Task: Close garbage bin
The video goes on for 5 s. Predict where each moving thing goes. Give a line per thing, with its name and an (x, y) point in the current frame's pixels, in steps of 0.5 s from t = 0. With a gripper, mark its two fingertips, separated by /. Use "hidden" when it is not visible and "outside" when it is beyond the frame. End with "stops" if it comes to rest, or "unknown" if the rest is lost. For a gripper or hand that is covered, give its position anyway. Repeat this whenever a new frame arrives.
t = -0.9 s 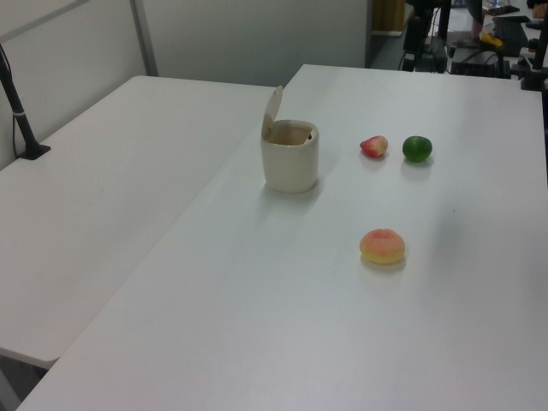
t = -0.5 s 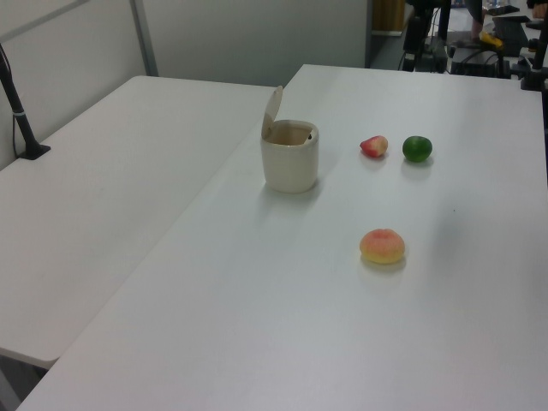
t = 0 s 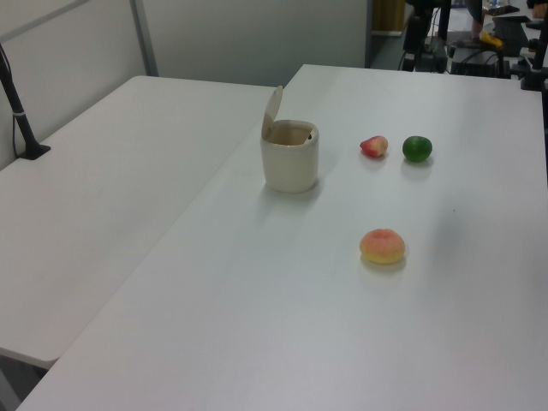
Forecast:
gripper: (415, 57)/(407, 71) (409, 66)/(405, 73) (397, 68)/(397, 68) (373, 67)/(373, 67) (341, 56)/(341, 56) (304, 48)/(304, 48) (282, 55)/(282, 55) (277, 64)/(277, 65) (271, 81)/(271, 81) (272, 88)/(272, 88) (281, 102)/(281, 102)

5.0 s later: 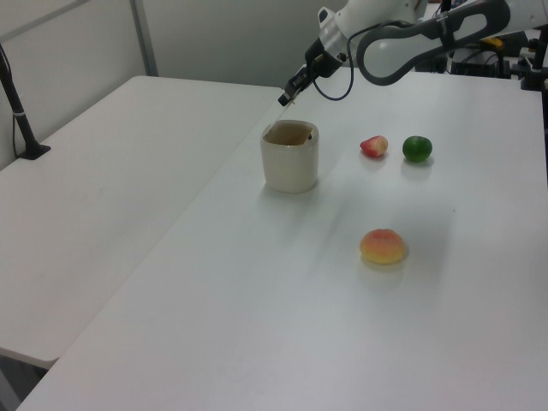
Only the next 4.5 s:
cream garbage bin lid: (280, 116) (287, 127) (288, 132) stops
gripper: (282, 102)/(281, 102) (292, 121)/(292, 121) (296, 128)/(296, 128) (297, 131)/(297, 131) (298, 132)/(298, 133) (300, 126)/(300, 126) (344, 95)/(338, 99) (389, 61)/(376, 68) (421, 47)/(407, 58) (419, 52)/(408, 65)

